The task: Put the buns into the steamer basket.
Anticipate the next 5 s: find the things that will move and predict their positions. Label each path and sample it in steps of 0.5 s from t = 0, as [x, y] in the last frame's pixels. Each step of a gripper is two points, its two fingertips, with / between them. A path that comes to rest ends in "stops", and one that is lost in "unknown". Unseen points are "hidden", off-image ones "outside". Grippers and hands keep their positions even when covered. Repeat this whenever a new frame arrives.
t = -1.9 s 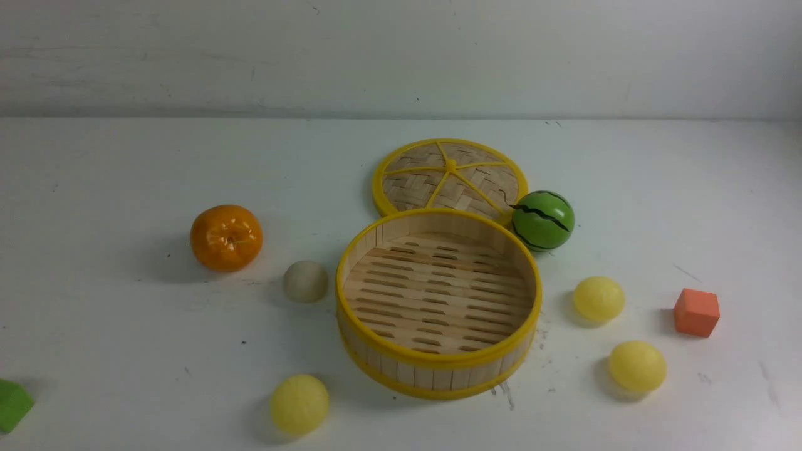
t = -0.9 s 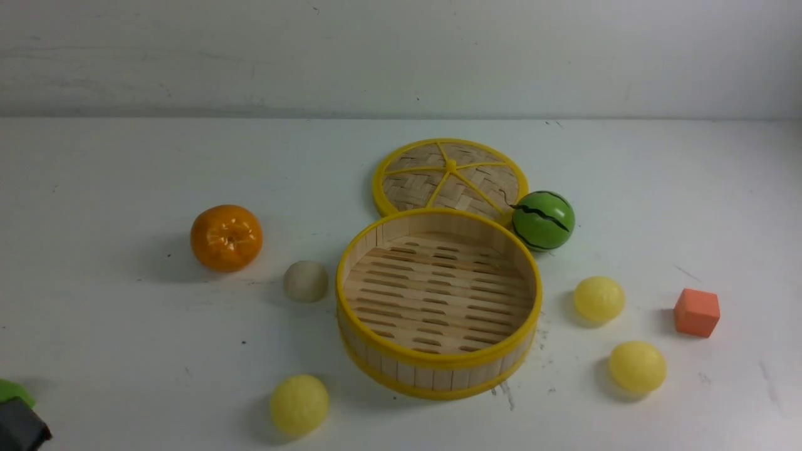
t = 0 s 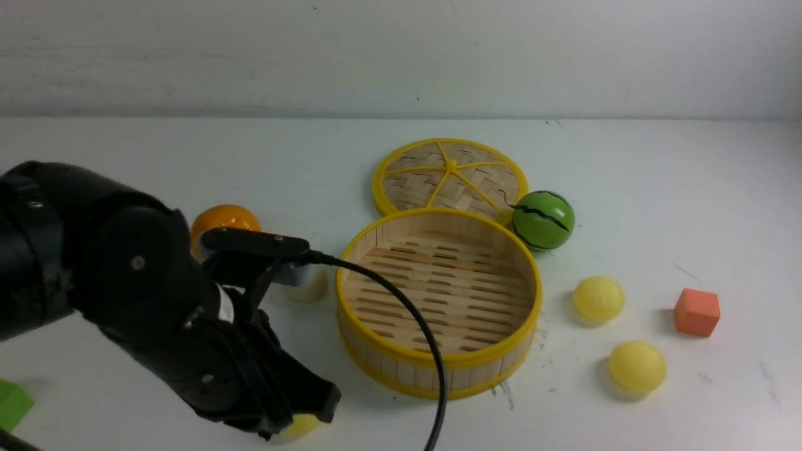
yellow bun: [299, 405] [299, 405] [299, 405] [299, 405] [299, 405] [299, 405] [299, 405] [299, 406] [311, 384] [369, 315] [398, 314]
robot's left gripper: [303, 393]/[303, 393] [327, 380]/[332, 382] [323, 370]/[345, 379] [325, 373]/[349, 382] [321, 372]/[345, 381] [316, 367]/[340, 374] [316, 370]/[339, 378] [319, 372]/[342, 381] [322, 379]/[322, 379] [415, 247]/[415, 247] [417, 288]/[427, 293]

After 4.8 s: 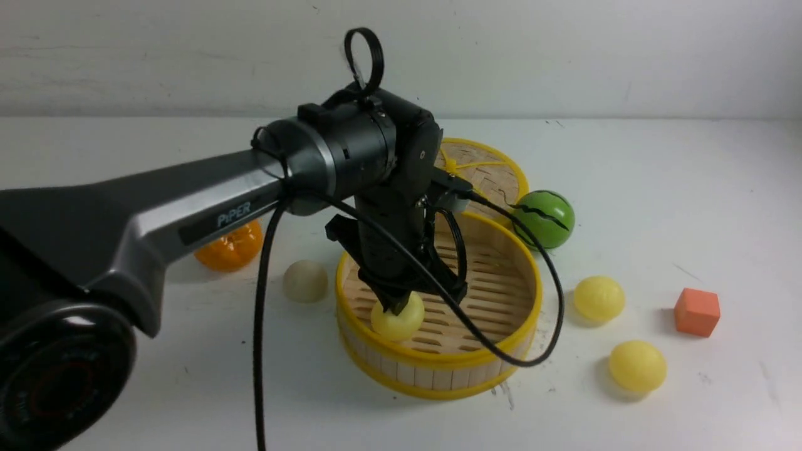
white bun: [306, 281] [306, 281] [306, 281] [306, 281] [306, 281] [315, 276] [362, 240] [384, 255] stops
robot's left gripper: [424, 288]/[424, 288] [391, 236]/[432, 255] [322, 224]/[331, 226] [315, 240]/[335, 246] [312, 244]/[333, 250] [318, 257]/[332, 261] [350, 202]/[350, 202] [402, 229]/[411, 233] [418, 144]/[440, 148] [237, 95]/[237, 95] [118, 399]/[118, 399]

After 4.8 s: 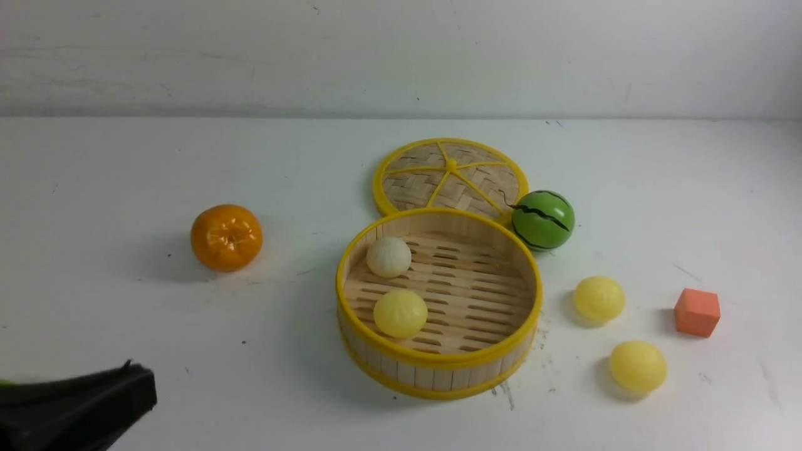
yellow bun: [637, 367] [637, 367] [637, 367] [637, 367] [637, 367] [637, 367] [637, 368] [589, 287] [456, 249] [450, 253] [447, 254]
robot's left gripper: [142, 344]/[142, 344] [120, 415]/[120, 415] [119, 415]/[119, 415] [119, 416]/[119, 416] [119, 416]/[120, 417] stops
robot's right gripper: outside outside outside [715, 414]/[740, 416] [637, 362]/[661, 362] [624, 351]/[649, 351] [629, 354]/[640, 354] [595, 279]/[597, 279] [456, 236]/[459, 236] [434, 224]/[476, 219] [612, 270]/[633, 266]

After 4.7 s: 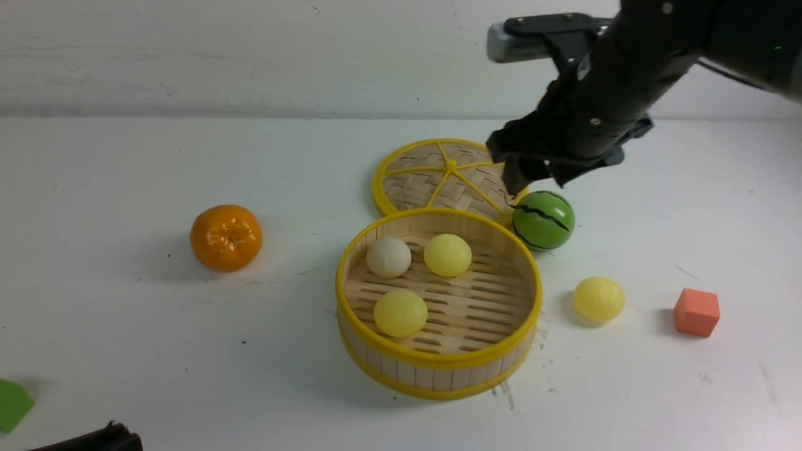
yellow bun: [599, 299] [600, 299] [600, 298] [599, 298] [573, 248] [469, 293] [469, 306] stops
robot's right gripper: [499, 192]/[543, 183] [613, 275]/[632, 274] [582, 285]/[606, 285] [584, 289]/[600, 289] [571, 238]/[573, 238] [465, 282]/[474, 280] [473, 260]/[520, 256] [604, 254]/[604, 253] [710, 274]/[710, 274] outside outside

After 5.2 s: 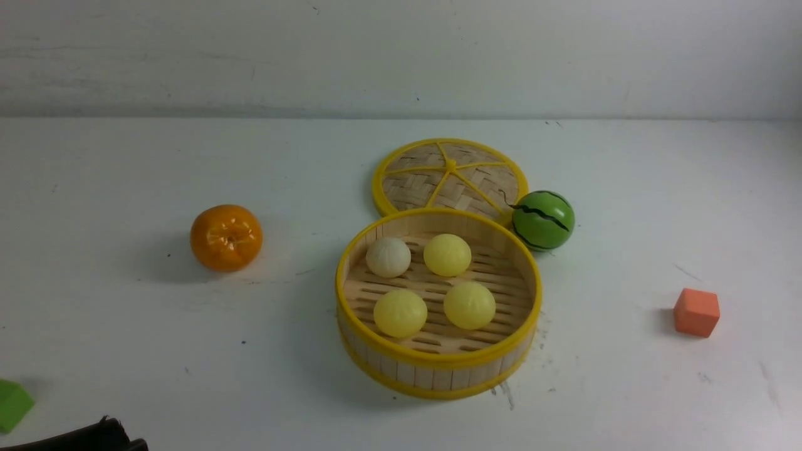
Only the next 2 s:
robot's left gripper: [109, 407]/[131, 425] [97, 404]/[121, 421] outside outside outside

